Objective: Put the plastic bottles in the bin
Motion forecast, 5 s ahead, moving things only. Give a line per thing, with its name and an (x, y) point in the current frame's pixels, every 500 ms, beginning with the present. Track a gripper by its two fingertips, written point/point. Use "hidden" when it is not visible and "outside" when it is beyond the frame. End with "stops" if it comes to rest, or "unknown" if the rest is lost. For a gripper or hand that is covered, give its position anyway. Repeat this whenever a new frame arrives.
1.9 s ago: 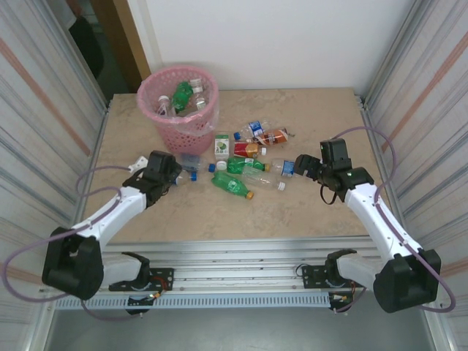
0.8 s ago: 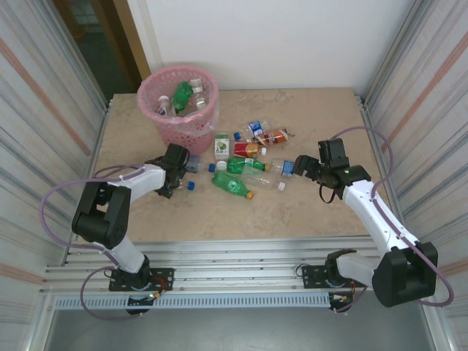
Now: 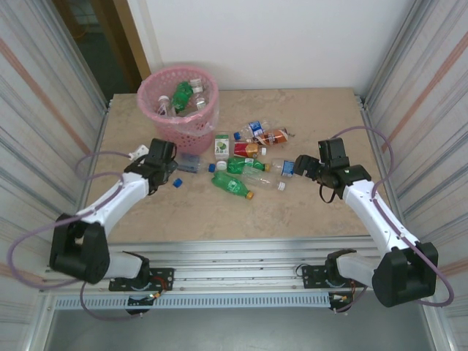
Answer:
clear bottle with blue cap: (165, 167) (165, 128) (165, 90) (168, 94) (172, 108) (173, 111) (174, 112) (174, 112) (173, 113) (172, 116) (170, 117)
robot's left gripper: (158, 173)/(167, 163) (143, 124)/(157, 117) (159, 75)/(173, 71) (163, 79)/(177, 76) (155, 104)/(174, 98) (151, 99)/(174, 91) (148, 78)/(168, 74) (150, 83)/(169, 81) (155, 97)/(174, 98) (159, 108)/(178, 110) (154, 86)/(180, 87)

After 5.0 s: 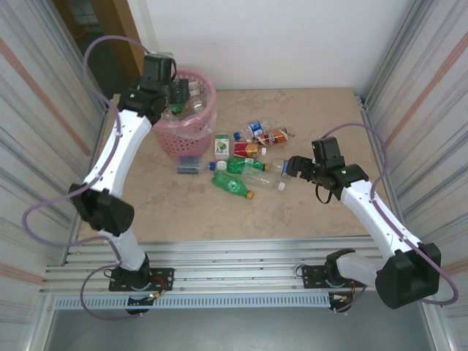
green bottle with yellow cap: (231, 184) (231, 184) (231, 184) (229, 185) (228, 185) (226, 183) (225, 171) (224, 159) (226, 148) stops
robot's left gripper: (154, 85)/(180, 86) (141, 124)/(170, 118) (137, 174)/(160, 160) (139, 183)/(160, 166) (143, 183)/(164, 167) (144, 185)/(164, 168) (158, 182)/(178, 168) (191, 154)/(210, 147) (216, 142)/(230, 141) (223, 141)/(234, 140) (224, 139)/(232, 138)
robot's right gripper: (293, 166)/(318, 172) (250, 179)/(274, 171) (234, 194)/(252, 182) (230, 195)/(246, 183) (228, 201)/(242, 188) (229, 199)/(238, 191) (229, 189)/(237, 182) (225, 175)/(234, 167) (225, 166)/(235, 159) (225, 166)/(235, 159) (222, 167)/(237, 156)

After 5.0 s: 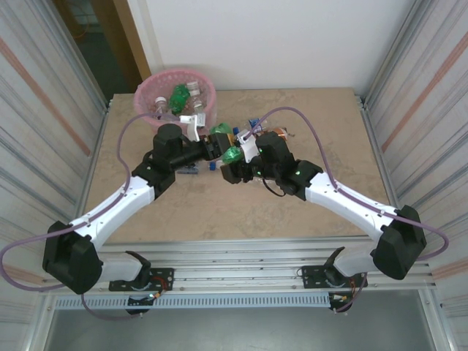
green bottle with yellow cap: (227, 146) (187, 94) (166, 77) (179, 93) (191, 98) (195, 100) stops
robot's left gripper: (224, 139)/(232, 138) (176, 79)/(187, 78) (157, 70)/(169, 67) (172, 85)/(183, 82) (187, 91)/(199, 92) (186, 95)/(205, 98) (178, 88)/(199, 90) (158, 117)/(184, 120) (148, 166)/(171, 159) (149, 182)/(169, 169) (150, 190)/(167, 173)
robot's right gripper: (223, 167)/(237, 156) (230, 162)/(253, 149) (244, 155)/(269, 149) (246, 157)/(271, 152) (247, 159)/(272, 154) (248, 160)/(273, 156) (253, 160)/(279, 157) (257, 168)/(282, 162) (253, 180)/(274, 170) (249, 188)/(267, 177) (245, 195)/(262, 185)

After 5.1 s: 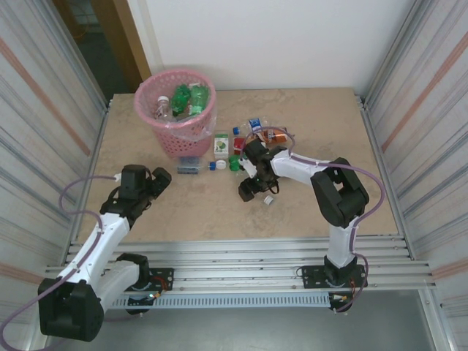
clear bottle with white cap: (254, 185) (252, 187) (242, 165) (235, 153) (236, 149) (225, 140) (182, 90) (158, 75) (157, 81) (159, 88) (162, 96)
robot's left gripper: (148, 194)/(165, 176) (149, 191)/(165, 172) (167, 170)/(184, 157) (219, 143)/(237, 147) (234, 142)/(243, 145) (228, 138)/(236, 139) (174, 78)/(186, 79) (151, 66)/(165, 66) (142, 75)/(157, 79) (150, 87)/(166, 93) (153, 82)/(173, 90)
robot's right gripper: (246, 196)/(261, 187) (245, 199)/(257, 192) (236, 177)/(248, 170) (225, 164)/(234, 156) (226, 163)/(233, 156) (232, 160)/(246, 149) (254, 154)/(274, 146) (266, 149)/(290, 146) (267, 151)/(291, 150) (270, 153)/(294, 152) (273, 152)/(298, 152)

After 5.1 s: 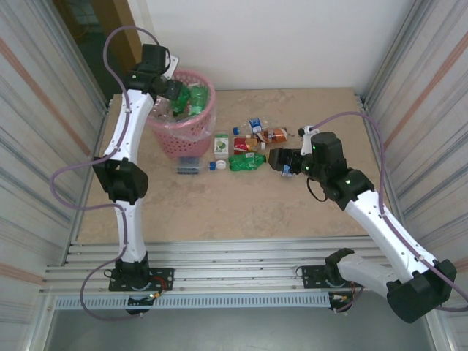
clear bottle with blue label and cap: (290, 168) (290, 168) (290, 168) (290, 168) (290, 168) (290, 168) (289, 167) (288, 167) (289, 166) (280, 158) (268, 149)
robot's left gripper: (155, 81)/(173, 88) (156, 81)/(168, 84) (151, 85)/(168, 89) (145, 69)/(174, 74) (163, 113)/(192, 119) (166, 145)/(194, 147) (154, 147)/(182, 145) (155, 148)/(183, 145) (153, 150)/(180, 145) (152, 155)/(177, 148) (160, 153)/(183, 146)
robot's right gripper: (273, 152)/(298, 152) (274, 153)/(299, 153) (278, 154)/(304, 155) (294, 149)/(318, 154) (292, 149)/(312, 157) (287, 150)/(306, 158) (285, 163)/(302, 171) (278, 169)/(296, 175) (281, 172)/(294, 175) (280, 172)/(291, 174) (265, 158)/(277, 158)

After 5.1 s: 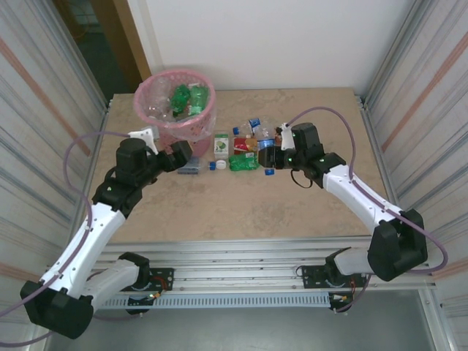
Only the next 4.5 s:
clear bottle with blue label and cap: (266, 147) (249, 144) (232, 141) (224, 138) (204, 111) (182, 84) (172, 93) (167, 99) (169, 100) (168, 105)
robot's left gripper: (166, 151)/(188, 145) (215, 137)/(233, 140) (229, 135)/(242, 139) (233, 135)/(240, 136) (198, 105)/(208, 107) (179, 72)/(193, 77) (168, 85)/(181, 91) (164, 85)/(177, 91) (166, 88)/(182, 98) (166, 87)/(181, 96)
robot's right gripper: (259, 155)/(270, 155) (237, 151)/(245, 148) (226, 152)/(231, 147) (224, 153)/(230, 148) (236, 152)/(253, 142) (246, 150)/(268, 143) (251, 151)/(274, 145) stops

